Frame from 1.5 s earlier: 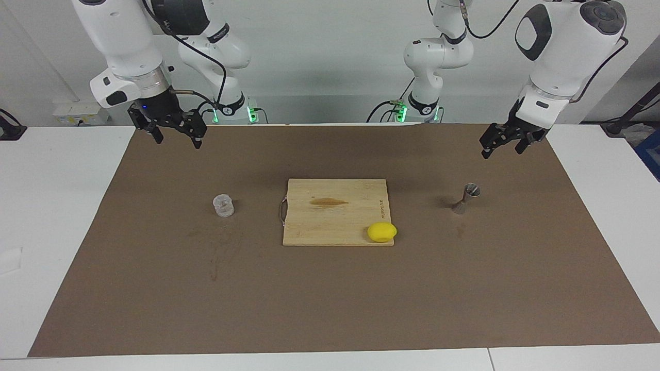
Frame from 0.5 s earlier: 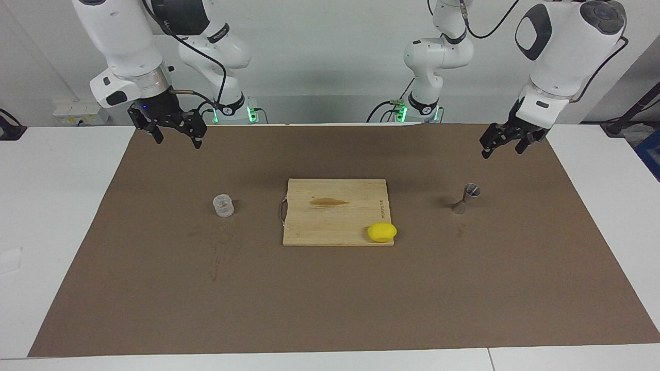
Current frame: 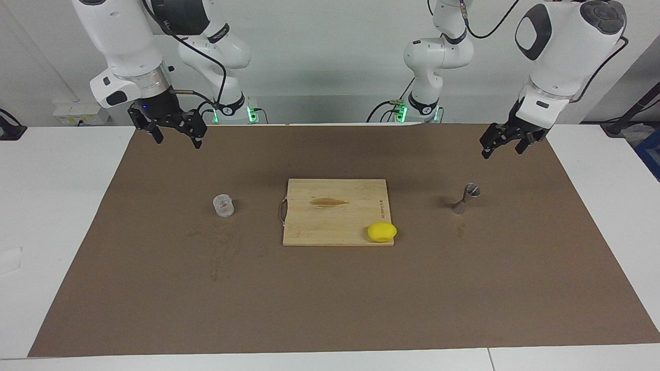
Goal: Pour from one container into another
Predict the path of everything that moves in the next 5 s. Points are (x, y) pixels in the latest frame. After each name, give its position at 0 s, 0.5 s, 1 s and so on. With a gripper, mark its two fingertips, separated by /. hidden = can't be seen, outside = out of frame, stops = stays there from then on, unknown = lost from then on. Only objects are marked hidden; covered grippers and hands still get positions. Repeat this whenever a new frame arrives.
robot's left gripper: (488, 156)/(519, 151) (489, 171)/(519, 166) (482, 187)/(511, 183) (475, 196)/(504, 192) (446, 186)/(476, 183) (427, 178)/(457, 178) (435, 174)/(464, 183) (451, 175)/(475, 197) (464, 178)/(482, 205) (465, 177)/(478, 204) (460, 170)/(472, 196)

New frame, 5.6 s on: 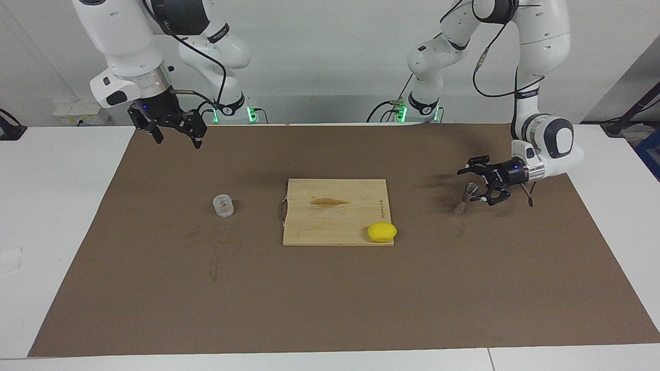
metal jigger: (465, 198) (465, 198) (465, 198) (465, 198) (465, 198) (461, 199) (433, 197) (393, 195) (349, 194) (333, 193) (317, 193)
robot's left gripper: (463, 176)/(477, 200) (469, 176)/(484, 200) (467, 178)/(483, 201) (466, 182)/(480, 202) (464, 188)/(474, 201) (463, 189)/(471, 202) (428, 185)/(434, 199) (394, 184)/(399, 198) (343, 183)/(347, 197) (309, 177)/(313, 190) (306, 183)/(311, 194)

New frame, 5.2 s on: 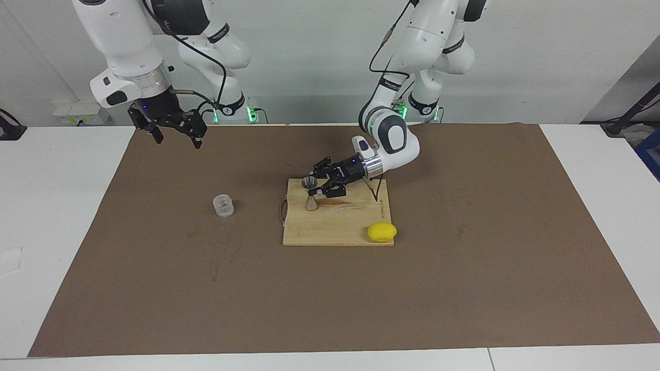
robot's left gripper: (304, 183)/(309, 195) (304, 182)/(311, 199) (323, 188)/(335, 210) (356, 190)/(367, 211) (390, 189)/(398, 209) (439, 184)/(445, 204) (496, 188)/(502, 208) (530, 182)/(538, 205) (533, 164)/(546, 191) (534, 146)/(556, 173) (524, 121)/(555, 141)
robot's right gripper: (161, 141)/(197, 146) (161, 141)/(197, 146) (161, 141)/(197, 146) (161, 141)/(197, 146) (160, 140)/(195, 145) (155, 140)/(188, 148) (167, 142)/(190, 157) (179, 153)/(182, 177) (176, 163)/(172, 190) (179, 175)/(173, 202) (198, 185)/(193, 210)

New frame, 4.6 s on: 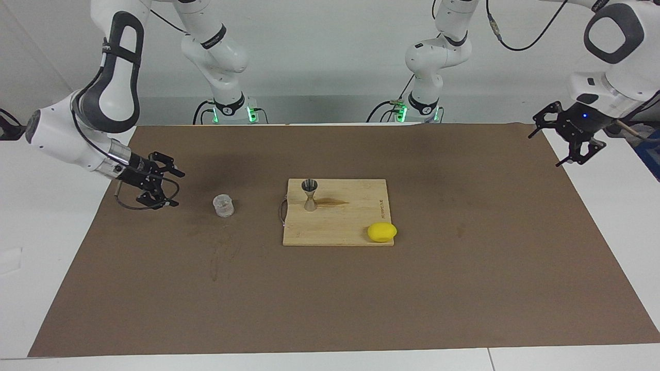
small clear cup: (223, 205) (223, 205) (223, 205) (223, 205) (224, 204) (252, 199) (276, 193) (288, 190) stops
robot's left gripper: (533, 137)/(559, 163) (522, 123)/(554, 141) (520, 127)/(554, 137) (525, 132)/(560, 139) (530, 135)/(565, 141) (540, 139)/(574, 138) (542, 143)/(575, 140) (532, 145)/(566, 142) (531, 146)/(564, 142) (530, 146)/(562, 142) (522, 147)/(555, 143)
robot's right gripper: (182, 177)/(176, 204) (205, 187)/(199, 211) (218, 190)/(213, 213) (225, 193)/(221, 214) (227, 199)/(225, 211) (259, 194)/(258, 207) (277, 189)/(277, 202) (287, 187)/(287, 201) (292, 187)/(295, 199) stops

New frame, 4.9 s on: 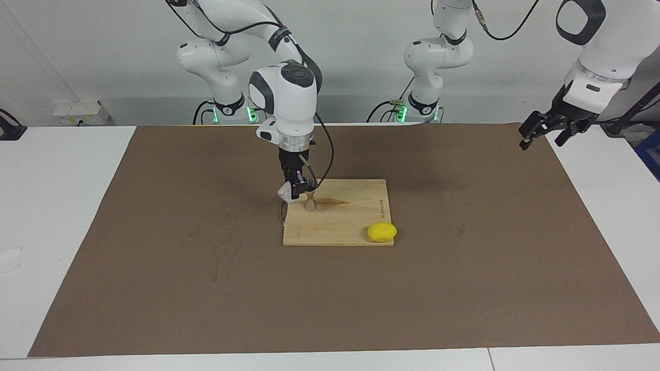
small clear cup: (290, 191) (291, 188) (289, 189) (247, 200) (231, 207) (217, 211) stops
robot's left gripper: (523, 147)/(555, 143) (515, 147)/(549, 144) (508, 148)/(541, 145) stops
robot's right gripper: (290, 185)/(296, 196) (289, 183)/(295, 194) (286, 183)/(290, 196) (249, 196)/(248, 211) (227, 204)/(225, 219) (220, 206)/(217, 220) (216, 208)/(213, 221) (210, 199)/(204, 222) (216, 190)/(218, 211) (220, 185)/(243, 196) (187, 166)/(221, 169)

